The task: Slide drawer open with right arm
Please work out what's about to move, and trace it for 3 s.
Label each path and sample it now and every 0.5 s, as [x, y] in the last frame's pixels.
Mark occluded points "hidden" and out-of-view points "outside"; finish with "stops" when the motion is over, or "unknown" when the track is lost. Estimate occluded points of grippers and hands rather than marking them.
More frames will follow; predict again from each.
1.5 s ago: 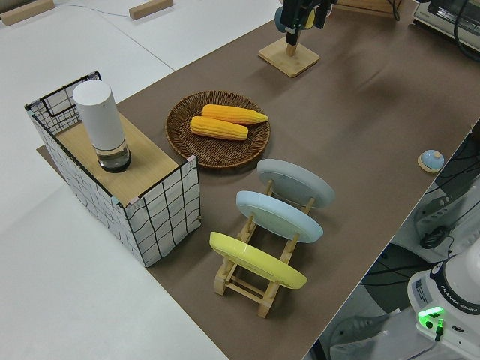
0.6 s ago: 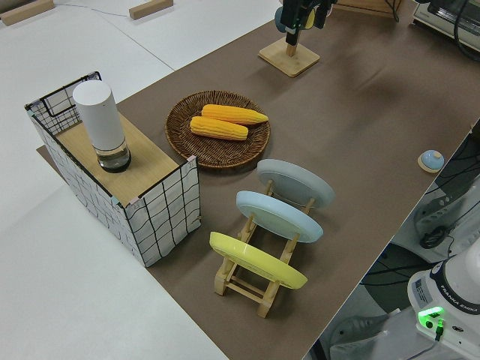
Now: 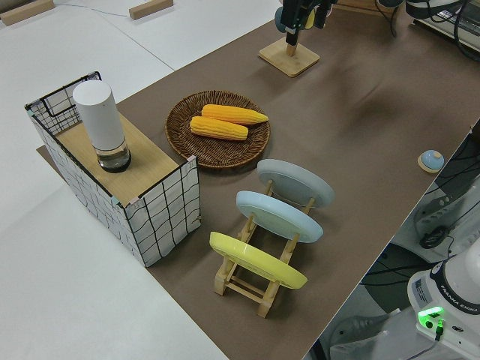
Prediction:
wooden drawer: hidden hidden hidden [372, 1] [376, 1] [384, 1] [391, 1]

